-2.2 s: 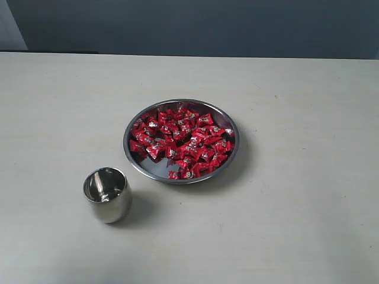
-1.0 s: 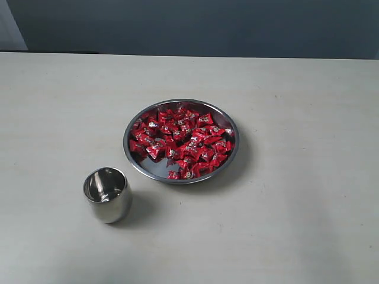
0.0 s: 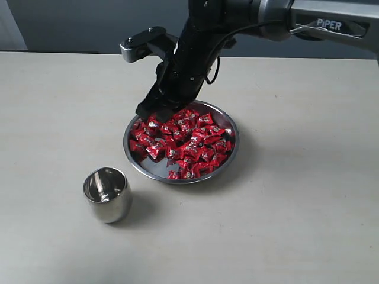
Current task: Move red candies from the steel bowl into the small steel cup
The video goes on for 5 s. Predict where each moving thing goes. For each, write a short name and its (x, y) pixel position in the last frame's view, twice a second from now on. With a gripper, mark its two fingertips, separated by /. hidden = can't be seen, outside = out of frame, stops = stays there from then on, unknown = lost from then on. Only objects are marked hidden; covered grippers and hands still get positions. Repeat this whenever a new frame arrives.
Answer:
red wrapped candy: (155, 151) (155, 151) (156, 152) (155, 154) hidden hidden hidden hidden hidden hidden (107, 196)
robot's right gripper: (158, 120)/(159, 119) (132, 153)/(151, 138) (140, 157)/(156, 143) (147, 157)/(155, 150) (153, 160)/(153, 160) (146, 158)/(158, 148) (149, 160)/(163, 147) (149, 141)/(155, 136) (92, 182)/(100, 175) (89, 186)/(103, 168) (151, 138)/(165, 124)

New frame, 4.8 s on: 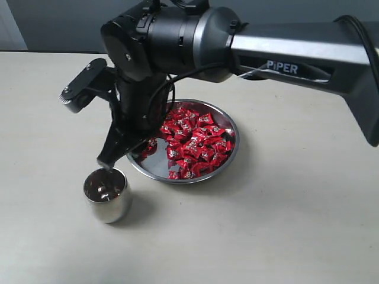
red wrapped candy: (190, 151) (190, 151) (190, 151) (190, 151) (185, 153) hidden hidden (111, 189) (112, 191) stops
robot's right gripper: (129, 158)/(142, 141) (160, 150)/(175, 139) (160, 167)/(174, 156) (169, 155)/(172, 152) (184, 160)/(196, 145) (190, 149)/(190, 148) (143, 130)/(143, 130) (96, 170)/(98, 169) (118, 163)/(135, 146) (161, 163)/(175, 151) (158, 156)/(172, 145)

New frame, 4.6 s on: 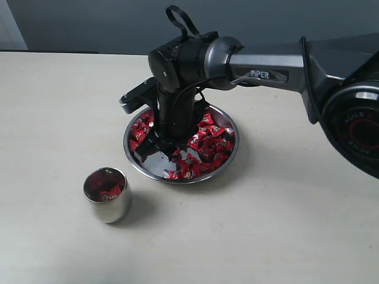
red wrapped candy: (172, 150) (170, 151) (168, 151) hidden hidden hidden (116, 190) stops
red wrapped candy: (188, 162) (188, 162) (188, 162) (188, 162) (188, 162) (188, 162) (188, 162) (187, 163) (184, 165) (180, 168) (179, 165)
robot's right gripper: (162, 162)/(177, 150) (158, 156)/(173, 145) (159, 156)/(173, 145) (164, 161)/(171, 155) (129, 140)/(137, 135) (96, 186)/(104, 178) (90, 188)/(106, 171) (157, 148)/(171, 134) (172, 182)/(185, 169) (181, 168)/(183, 166) (167, 144)/(167, 144)

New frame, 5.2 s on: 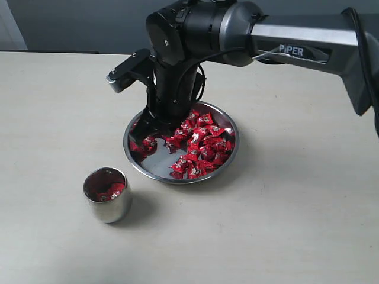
red wrapped candy: (179, 165) (182, 167) hidden hidden hidden (107, 190) stops
red wrapped candy: (173, 142) hidden hidden (173, 142) (173, 142) (173, 142) (173, 142) (173, 142) (173, 143) (172, 143) (159, 140)
robot's right gripper: (165, 137)/(165, 137) (171, 175)/(184, 160) (175, 176)/(182, 167) (146, 150)/(154, 143) (88, 173)/(98, 163) (92, 175)/(106, 159) (153, 148)/(164, 136) (154, 142)/(166, 132) (162, 150)/(171, 141) (164, 144)/(164, 144) (155, 140)/(155, 140)

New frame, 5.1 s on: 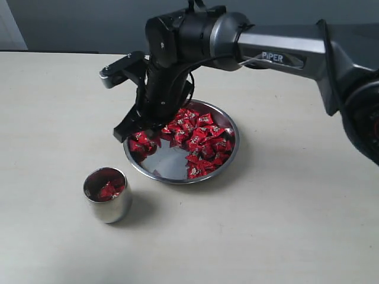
red wrapped candy: (154, 139) (104, 170) (108, 192) stops
red wrapped candy: (148, 143) (148, 143) (148, 143) (148, 143) (147, 146) (145, 149) (136, 130) (123, 131) (108, 145) (99, 170) (106, 185)
robot's right gripper: (146, 139)/(146, 139) (90, 169)/(90, 169) (83, 176)/(99, 158) (132, 151)/(147, 136) (137, 152)/(152, 137) (148, 149)/(149, 148) (147, 130)/(148, 130) (125, 118)/(125, 118) (118, 148)/(118, 148) (99, 172)/(99, 172) (100, 190)/(108, 179)

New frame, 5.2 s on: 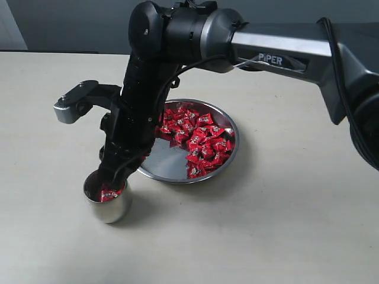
red wrapped candy: (181, 137) (181, 137) (180, 139) (179, 140) (172, 137) (148, 134) (108, 158) (94, 180) (97, 185) (102, 192) (102, 192)
robot's right gripper: (106, 191)/(115, 176) (175, 145)/(187, 132) (164, 133)/(176, 122) (171, 148)/(183, 137) (178, 142)/(179, 142) (151, 120)/(152, 120) (98, 158)/(98, 158) (90, 171)/(91, 170) (84, 172)/(96, 160) (161, 128)/(174, 117) (179, 150)/(191, 140)

